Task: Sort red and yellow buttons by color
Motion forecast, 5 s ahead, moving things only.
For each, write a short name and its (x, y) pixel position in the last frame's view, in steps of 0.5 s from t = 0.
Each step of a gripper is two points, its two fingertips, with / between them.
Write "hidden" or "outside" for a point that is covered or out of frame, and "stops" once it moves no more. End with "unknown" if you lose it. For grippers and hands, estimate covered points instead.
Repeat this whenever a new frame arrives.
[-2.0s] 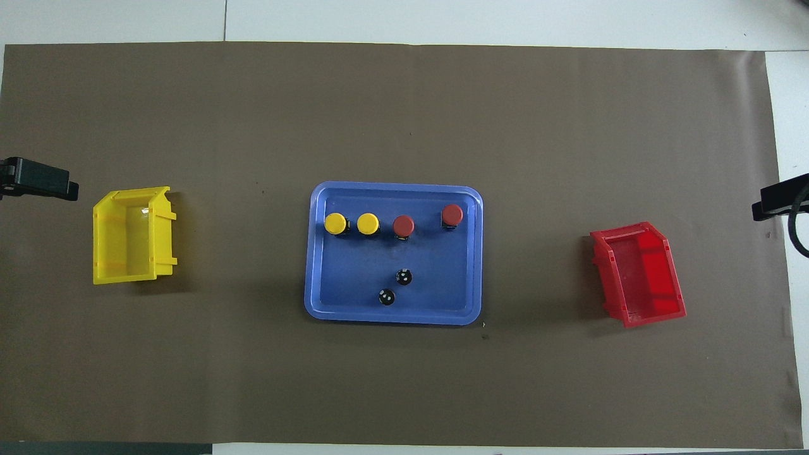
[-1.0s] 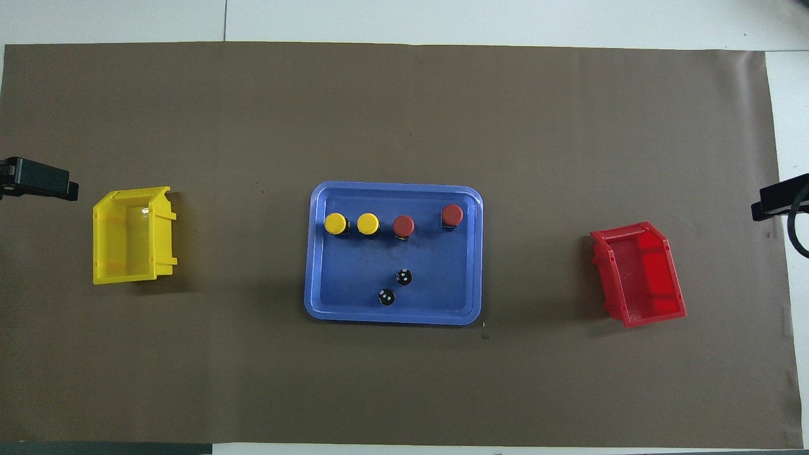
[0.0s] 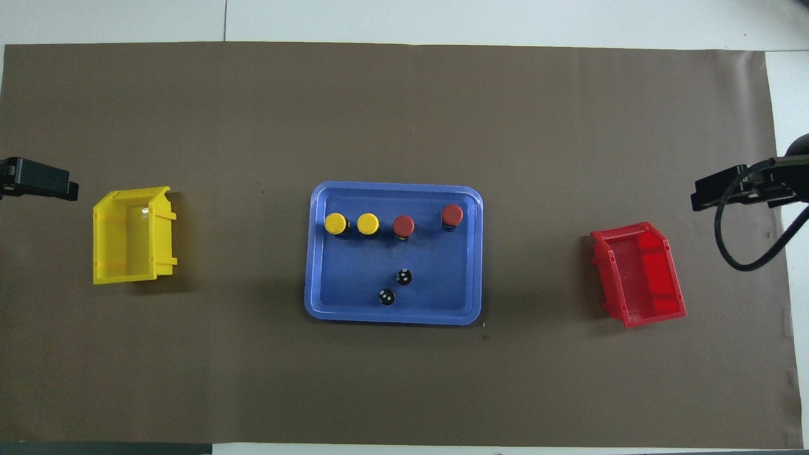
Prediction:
red button: (453, 216) (453, 216) (453, 216) (453, 216) (453, 216) (453, 216) hidden hidden (594, 196) (625, 231) (637, 257)
robot's right gripper: (770, 201)/(699, 204) (628, 159)/(563, 161) (557, 158)/(500, 159) (509, 177)/(458, 177) (486, 200)/(439, 202) (480, 207)/(440, 210) (471, 212)/(432, 215) (459, 215)/(439, 216) (551, 185)/(528, 187) (667, 233)/(646, 238) (652, 249)/(633, 254)

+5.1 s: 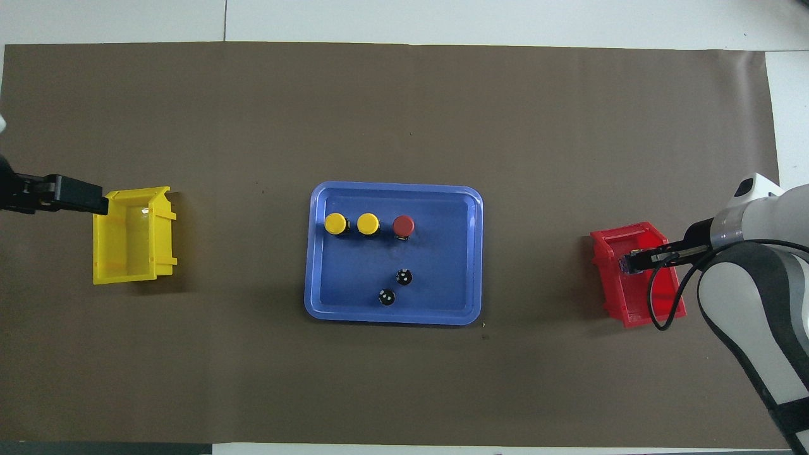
red button: (637, 262) (643, 279) (644, 294) (643, 300) (644, 300) (647, 301) (647, 301) hidden (647, 301) stops
yellow button: (336, 224) (336, 224) (336, 224) (336, 224) hidden hidden hidden (279, 219) (130, 212) (101, 217) (114, 236)
robot's left gripper: (99, 205)/(29, 204) (295, 220)/(241, 224) (328, 213)/(289, 219) (345, 216)/(308, 222) (347, 221)/(317, 225) (346, 221)/(318, 225) (343, 221)/(323, 225) (299, 214)/(275, 217) (133, 204)/(108, 206) (96, 212)/(71, 213) (121, 240)/(99, 241)
robot's right gripper: (653, 257)/(633, 261) (661, 274)/(642, 278) (659, 290)/(640, 293) (657, 294)/(638, 298) (663, 292)/(633, 298) (695, 248)/(658, 258) (634, 212)/(579, 219) (590, 198)/(533, 200) (459, 198)/(410, 200) (415, 214)/(374, 213) (419, 215)/(382, 215)

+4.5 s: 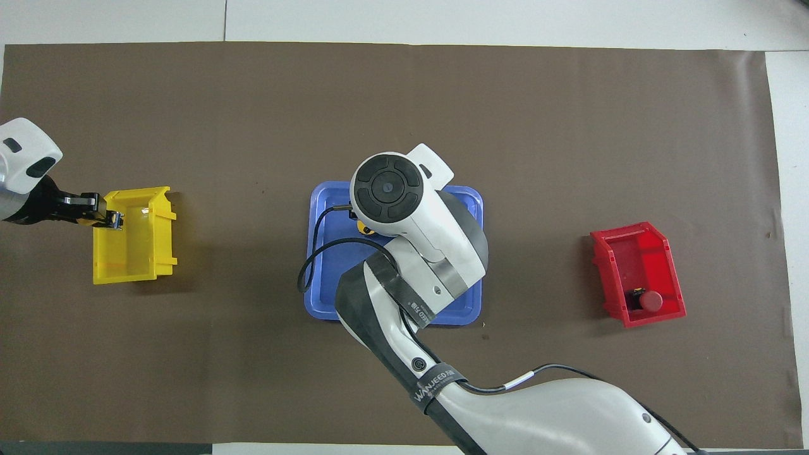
red button: hidden hidden hidden hidden hidden (521, 208) (629, 237) (643, 259) (636, 264) stops
yellow button: (100, 217) (115, 237) (127, 253) stops
robot's left gripper: (97, 213)/(72, 214) (122, 241)/(99, 242) (131, 251)/(110, 252) (134, 254)/(109, 254) (122, 240)/(91, 241) (118, 224)/(60, 221) (84, 212)/(15, 206) (254, 184)/(196, 189) (376, 213)/(327, 219) (382, 213)/(338, 220) (371, 214)/(353, 218)
robot's right gripper: (415, 214)/(374, 214) (419, 215)/(383, 215) (418, 217)/(385, 217) (418, 223)/(391, 223) (416, 222)/(395, 222) (536, 193)/(512, 196) (658, 239)/(636, 244) (662, 249)/(642, 254) (649, 255)/(629, 260) (642, 258)/(622, 264) (654, 248)/(623, 257)

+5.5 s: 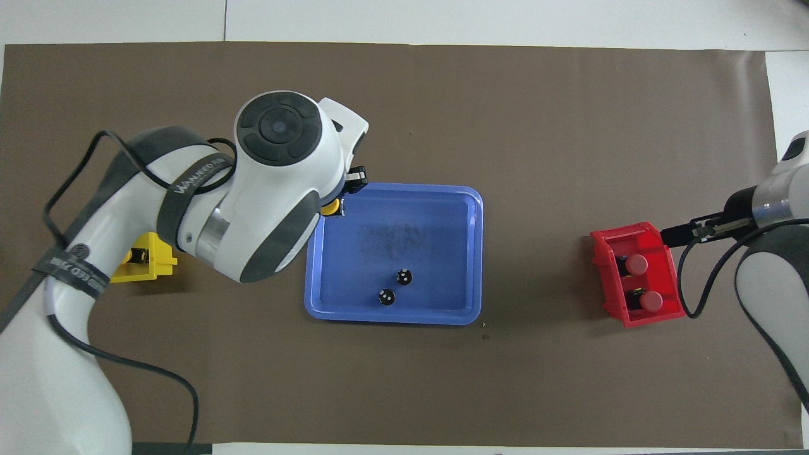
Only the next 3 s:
yellow button: (331, 206) (187, 179) (108, 179) (120, 201) (128, 215) stops
robot's left gripper: (335, 192)/(313, 198) (156, 155)/(131, 156) (113, 165)/(90, 165) (115, 194)/(93, 194) (131, 204)/(110, 205) (128, 197)/(96, 199) (129, 183)/(74, 182)
robot's right gripper: (707, 226)/(662, 238) outside/(746, 206) outside/(763, 199) outside/(758, 203) outside/(751, 203) stops

